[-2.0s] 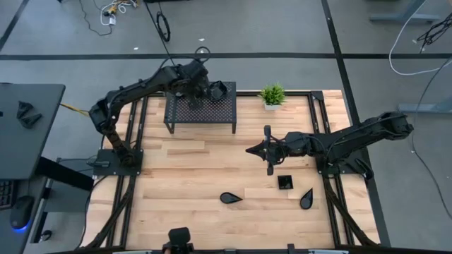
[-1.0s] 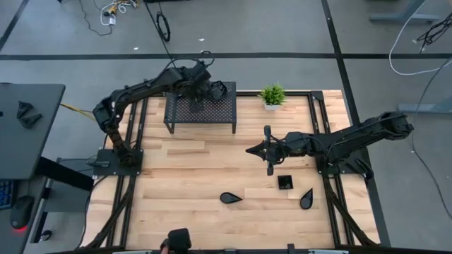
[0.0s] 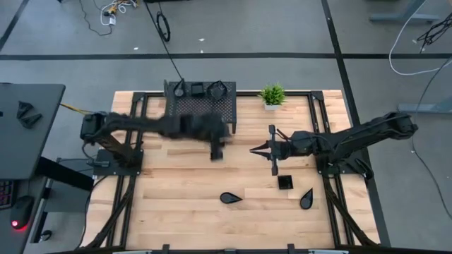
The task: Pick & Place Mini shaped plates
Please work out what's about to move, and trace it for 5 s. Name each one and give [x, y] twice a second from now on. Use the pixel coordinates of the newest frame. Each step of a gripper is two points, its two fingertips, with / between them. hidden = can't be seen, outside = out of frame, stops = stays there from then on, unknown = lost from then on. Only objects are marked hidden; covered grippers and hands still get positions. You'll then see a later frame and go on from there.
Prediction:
black square mini plate: [285, 182] [285, 182] [285, 182] [285, 182] [273, 184] [260, 184] [248, 181] [248, 181] [244, 177] [231, 152] [214, 115]
robot's left gripper: [232, 135]/[232, 141] [226, 171]/[227, 174] [229, 175]/[230, 179] [230, 175]/[231, 178] [231, 175]/[232, 179] [243, 184]/[242, 190] [247, 179]/[245, 188] [245, 188]/[245, 188] [244, 184]/[244, 185] [233, 164]/[233, 164] [208, 104]/[208, 104]
robot's right gripper: [249, 152]/[249, 150] [256, 165]/[256, 161] [289, 192]/[285, 184] [288, 191]/[286, 185] [284, 191]/[283, 190] [259, 192]/[258, 192] [253, 187]/[253, 187] [253, 188]/[252, 186] [257, 173]/[255, 164] [264, 177]/[263, 170] [259, 170]/[258, 164]

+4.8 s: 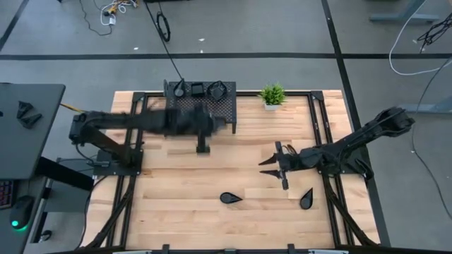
black square mini plate: [219, 123] [206, 102] [197, 87] stops
robot's left gripper: [220, 130]/[220, 130] [198, 92]/[198, 92] [199, 90]/[199, 90] [196, 88]/[196, 91] [202, 84]/[203, 89] [186, 84]/[186, 84] [191, 82]/[191, 82] [194, 85]/[194, 85] [226, 135]/[227, 136] [233, 164]/[233, 164] [234, 167]/[234, 168]
robot's right gripper: [260, 173]/[259, 166] [259, 169]/[258, 163] [259, 169]/[258, 163] [259, 168]/[258, 163] [259, 168]/[258, 163] [258, 167]/[258, 162] [258, 166]/[258, 161] [258, 166]/[258, 161] [271, 182]/[269, 177] [310, 193]/[308, 188] [308, 195]/[306, 191]

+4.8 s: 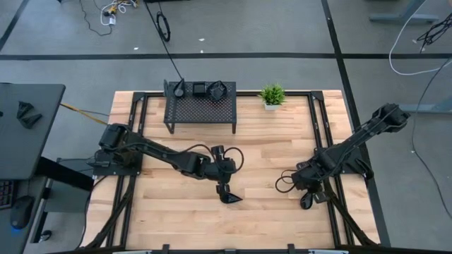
black teardrop mini plate: [307, 200] [298, 200] [290, 200] [275, 184] [261, 169] [261, 169] [245, 153] [195, 108] [181, 92] [180, 87] hidden
robot's left gripper: [233, 167]/[233, 168] [234, 167]/[234, 168] [235, 166]/[235, 167] [256, 165]/[258, 173] [257, 165]/[258, 169] [257, 165]/[257, 166] [247, 154]/[247, 154] [190, 110]/[190, 110] [175, 90]/[175, 90] [172, 86]/[173, 86] [175, 90]/[177, 90]
robot's right gripper: [309, 193]/[307, 189] [310, 195]/[308, 191] [295, 196]/[295, 195] [271, 171]/[271, 171] [266, 165]/[266, 165] [263, 166]/[263, 164] [263, 152]/[264, 145] [263, 150]/[264, 145] [260, 150]/[261, 146] [260, 155]/[260, 150] [259, 155]/[260, 150]

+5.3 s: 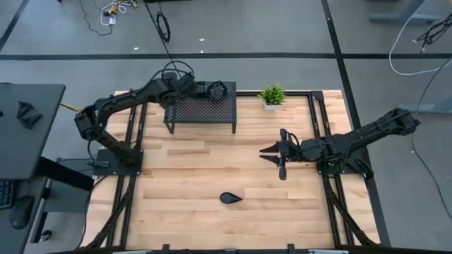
black teardrop mini plate: [230, 198] [230, 198] [230, 198] [230, 198] [230, 198] [230, 198] [230, 198] [231, 198] [233, 198] [215, 160] [181, 105]
robot's left gripper: [174, 90]/[178, 90] [178, 95]/[183, 95] [181, 95]/[181, 95] [182, 91]/[182, 91] [189, 104]/[189, 104] [224, 166]/[224, 166] [230, 191]/[231, 196] [231, 191]/[231, 195] [232, 193]/[232, 194] [215, 156]/[215, 156] [184, 101]/[184, 101]

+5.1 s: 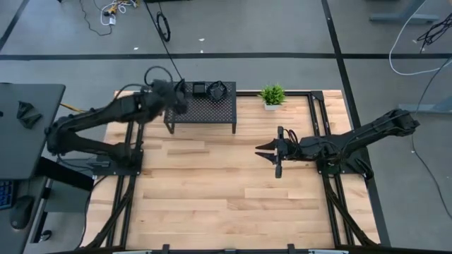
black teardrop mini plate: [172, 91] [177, 85] [180, 85] stops
robot's left gripper: [176, 92]/[176, 92] [172, 86]/[172, 86] [174, 84]/[174, 84] [175, 87]/[175, 87] [174, 88]/[176, 88] [174, 84]/[175, 85] [173, 87]/[173, 87] [170, 86]/[171, 86] [171, 91]/[171, 92] [172, 94]/[173, 95] [175, 104]/[175, 104]
robot's right gripper: [255, 152]/[256, 148] [255, 152]/[255, 147] [255, 152]/[255, 147] [255, 152]/[255, 147] [255, 152]/[255, 147] [255, 152]/[255, 147] [254, 151]/[255, 147] [254, 151]/[255, 147] [254, 152]/[255, 147] [255, 152]/[255, 147] [267, 160]/[266, 156]

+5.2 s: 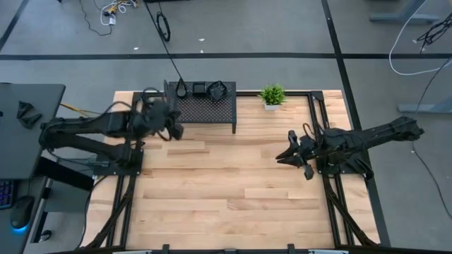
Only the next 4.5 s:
robot's left gripper: [181, 111]/[181, 112] [186, 121]/[186, 121] [184, 119]/[184, 119] [187, 128]/[187, 128] [189, 142]/[189, 142] [179, 146]/[179, 146] [177, 150]/[177, 150] stops
robot's right gripper: [277, 162]/[275, 159] [280, 146]/[280, 146] stops

